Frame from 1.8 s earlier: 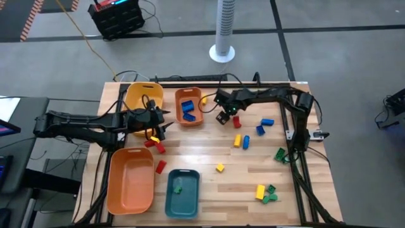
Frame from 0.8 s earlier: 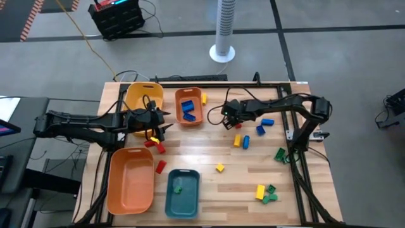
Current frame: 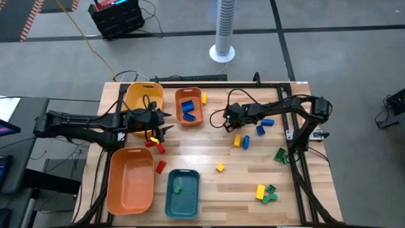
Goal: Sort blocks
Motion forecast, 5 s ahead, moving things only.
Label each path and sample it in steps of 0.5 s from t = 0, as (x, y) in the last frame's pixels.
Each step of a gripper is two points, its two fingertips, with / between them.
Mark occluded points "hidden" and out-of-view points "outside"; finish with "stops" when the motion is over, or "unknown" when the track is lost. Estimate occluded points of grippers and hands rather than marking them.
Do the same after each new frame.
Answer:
red block: (237, 122) (237, 122) hidden hidden (201, 130) (200, 139) (199, 150) (190, 162) (178, 154) (175, 147) (174, 144)
robot's left gripper: (172, 116)/(174, 125) (173, 115)/(175, 125) (173, 115)/(175, 125) (173, 116)/(175, 126) (177, 124)/(176, 134) (181, 127)/(180, 137) (181, 134)/(178, 145) (168, 141)/(165, 153) (169, 143)/(168, 154) (174, 143)/(173, 154) (177, 140)/(176, 153)
robot's right gripper: (233, 122)/(239, 118) (231, 122)/(235, 120) (226, 121)/(229, 119) (212, 115)/(215, 112) (198, 132)/(199, 127) (194, 135)/(195, 130) (194, 144)/(195, 139) (186, 166)/(186, 160) (173, 161)/(173, 155) (169, 148)/(169, 142) (169, 148)/(169, 142)

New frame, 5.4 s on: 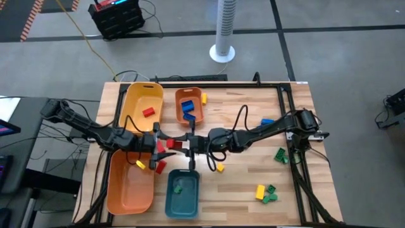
red block: (174, 144) (174, 143) (174, 143) (172, 139) (162, 123) (156, 98) (151, 95) (151, 103) stops
robot's left gripper: (178, 141)/(177, 153) (178, 140)/(177, 149) (178, 142)/(177, 149) (177, 140)/(176, 146) (164, 122)/(166, 126) (155, 100)/(158, 104) (144, 100)/(148, 103) (144, 99)/(149, 105) (161, 124)/(159, 133) (165, 142)/(159, 150) (164, 143)/(158, 150)
robot's right gripper: (169, 147)/(169, 141) (169, 147)/(169, 141) (169, 150)/(169, 140) (176, 144)/(177, 130) (204, 144)/(208, 132) (205, 165)/(211, 155) (205, 169)/(210, 158) (206, 172)/(211, 161) (207, 169)/(212, 158) stops

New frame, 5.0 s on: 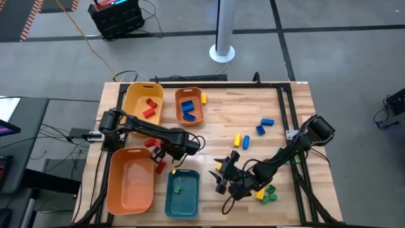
red block: (159, 147) (159, 147) (159, 147) hidden hidden hidden hidden hidden (154, 91) (146, 97) (141, 108)
robot's left gripper: (164, 143)/(158, 150) (165, 144)/(158, 150) (159, 147)/(153, 152) (160, 147)/(157, 149) (174, 140)/(171, 142) (174, 136)/(168, 143) (173, 137)/(167, 143) (166, 129)/(164, 133) (150, 96)/(153, 100) (138, 103)/(142, 107) (145, 101)/(150, 108)

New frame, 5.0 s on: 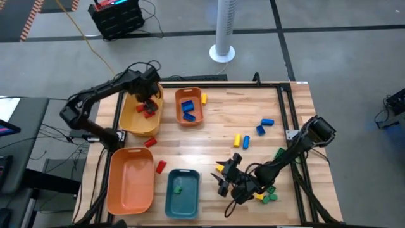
robot's left gripper: (145, 101)/(150, 108) (164, 127)/(163, 136) (158, 138)/(157, 145) (155, 140)/(153, 148) (153, 140)/(152, 147) (152, 141)/(151, 148) (151, 143)/(150, 151) (155, 141)/(154, 148) (149, 144)/(148, 152) (158, 143)/(157, 151) (186, 133)/(184, 141)

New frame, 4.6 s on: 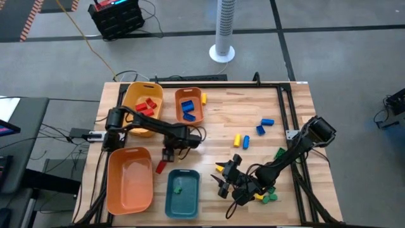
red block: (141, 107) (141, 107) (141, 107) (141, 107) (141, 107) (141, 107) (141, 107) (141, 107) (142, 107) (147, 109) (149, 109)
robot's left gripper: (164, 143)/(163, 150) (189, 133)/(188, 140) (188, 135)/(189, 143) (184, 135)/(185, 143) (185, 138)/(185, 144) (182, 135)/(181, 139) (147, 105)/(149, 109) (138, 104)/(142, 107) (139, 105)/(144, 111) (162, 111)/(164, 119) (168, 141)/(166, 151)
robot's right gripper: (211, 175)/(216, 164) (213, 173)/(218, 162) (212, 172)/(218, 161) (213, 173)/(219, 162) (213, 173)/(219, 162) (213, 173)/(219, 162) (213, 173)/(219, 162) (211, 175)/(216, 164) (211, 176)/(217, 164) (214, 172)/(220, 161) (213, 166)/(219, 156)

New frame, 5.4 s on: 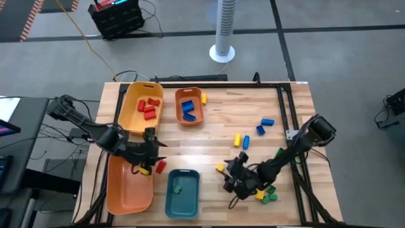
yellow block: (220, 167) (220, 167) (209, 150) (200, 136) (194, 129) stops
robot's left gripper: (168, 147)/(167, 157) (163, 139)/(163, 149) (162, 133)/(162, 143) (172, 135)/(172, 143) (178, 126)/(179, 135) (190, 128)/(190, 137) (195, 130)/(195, 139) (195, 127)/(195, 136) (194, 125)/(195, 137) (200, 126)/(201, 133) (200, 126)/(201, 132)
robot's right gripper: (218, 169)/(224, 159) (215, 169)/(221, 160) (214, 160)/(216, 155) (196, 140)/(196, 135) (190, 132)/(190, 127) (190, 132)/(190, 128) (190, 136)/(189, 131) (188, 131)/(188, 127) stops

